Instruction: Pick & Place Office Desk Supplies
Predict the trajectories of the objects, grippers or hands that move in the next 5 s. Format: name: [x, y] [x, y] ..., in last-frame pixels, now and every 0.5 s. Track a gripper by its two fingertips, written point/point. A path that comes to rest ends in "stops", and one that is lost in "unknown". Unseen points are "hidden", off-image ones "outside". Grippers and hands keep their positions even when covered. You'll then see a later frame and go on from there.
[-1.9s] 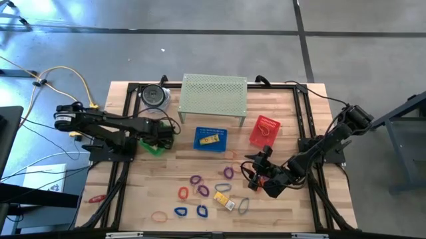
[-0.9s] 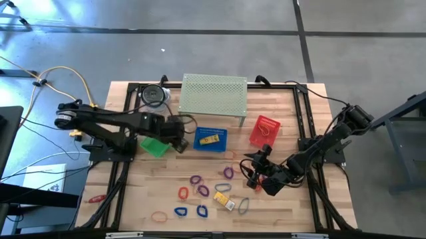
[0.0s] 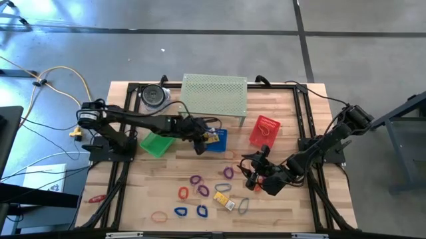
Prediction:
small yellow box: [209, 136] [210, 136] [211, 136] [211, 136] [210, 139] [212, 146] stops
robot's left gripper: [205, 133]/[208, 138] [208, 135]/[209, 141] [208, 134]/[209, 140] [207, 134]/[209, 140] [207, 134]/[209, 141] [208, 131]/[210, 139] [200, 142]/[202, 150] [199, 152]/[200, 161] [197, 162]/[197, 170] [200, 165]/[200, 174] [200, 165]/[200, 174]
robot's right gripper: [237, 165]/[241, 156] [237, 165]/[241, 156] [237, 166]/[241, 157] [234, 170]/[238, 161] [232, 171]/[235, 161] [232, 172]/[235, 162] [232, 174]/[235, 164] [232, 179]/[234, 169] [234, 184]/[234, 174] [236, 188]/[236, 178] [238, 191]/[238, 181]

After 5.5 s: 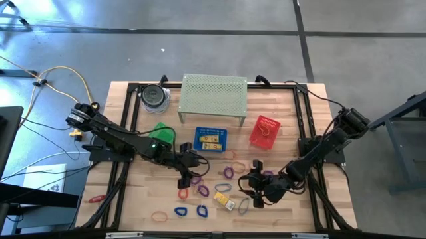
tan rubber band: [228, 155] [228, 155] [228, 155] [228, 155] [228, 155] [228, 155] [228, 155] [229, 155] [230, 155] [233, 156] [236, 158]
robot's right gripper: [239, 190]/[240, 180] [237, 187]/[237, 177] [234, 168]/[236, 158] [234, 162]/[237, 154] [230, 156]/[233, 148] [229, 153]/[232, 145] [229, 153]/[232, 146] [232, 151]/[233, 148] [234, 150]/[234, 150] [236, 152]/[236, 152] [236, 154]/[236, 154]

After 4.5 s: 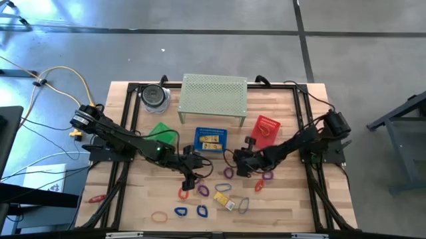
robot's right gripper: [236, 152]/[236, 152] [236, 154]/[236, 154] [236, 153]/[236, 153] [240, 153]/[240, 153] [263, 136]/[263, 136] [274, 127]/[274, 126] [272, 126]/[272, 126] [272, 126]/[272, 126] [271, 128]/[271, 128] [269, 129]/[270, 129] [265, 127]/[272, 121]

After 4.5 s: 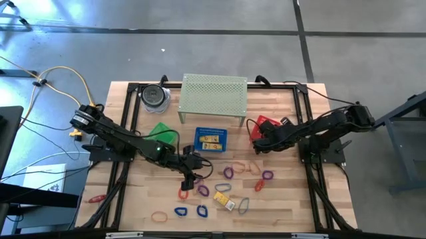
robot's left gripper: [203, 167]/[203, 176] [201, 167]/[201, 176] [191, 171]/[190, 179] [194, 171]/[194, 179] [195, 170]/[195, 179] [194, 171]/[194, 179] [191, 172]/[192, 179] [190, 176]/[190, 177] [192, 171]/[192, 171] [188, 169]/[188, 169] [167, 150]/[167, 150]
robot's right gripper: [269, 129]/[270, 129] [265, 127]/[272, 121] [252, 141]/[258, 133] [247, 160]/[252, 149] [245, 154]/[250, 144] [244, 157]/[248, 146] [230, 181]/[232, 170] [225, 193]/[224, 181] [225, 193]/[223, 182] [225, 193]/[223, 181] [226, 197]/[224, 185]

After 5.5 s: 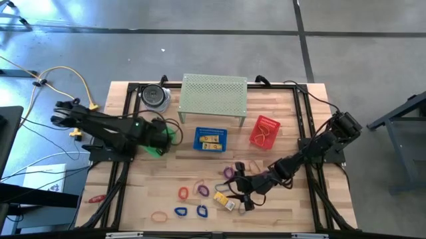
robot's left gripper: [157, 134]/[157, 134] [156, 133]/[156, 133] [154, 133]/[158, 135] [165, 151]/[168, 154] [176, 178]/[177, 183] [180, 185]/[180, 190] [187, 190]/[187, 196] [190, 192]/[190, 198] [183, 183]/[184, 188] [179, 182]/[180, 187] [182, 187]/[183, 192]

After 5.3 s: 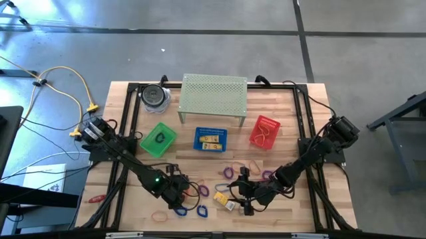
robot's left gripper: [183, 185]/[183, 190] [183, 185]/[183, 190] [181, 187]/[181, 187] [182, 188]/[182, 188] [182, 168]/[182, 168] [176, 151]/[176, 152] [164, 136]/[164, 136] [157, 130]/[157, 130] [155, 131]/[158, 133] [156, 131]/[159, 135] [153, 147]/[156, 151]

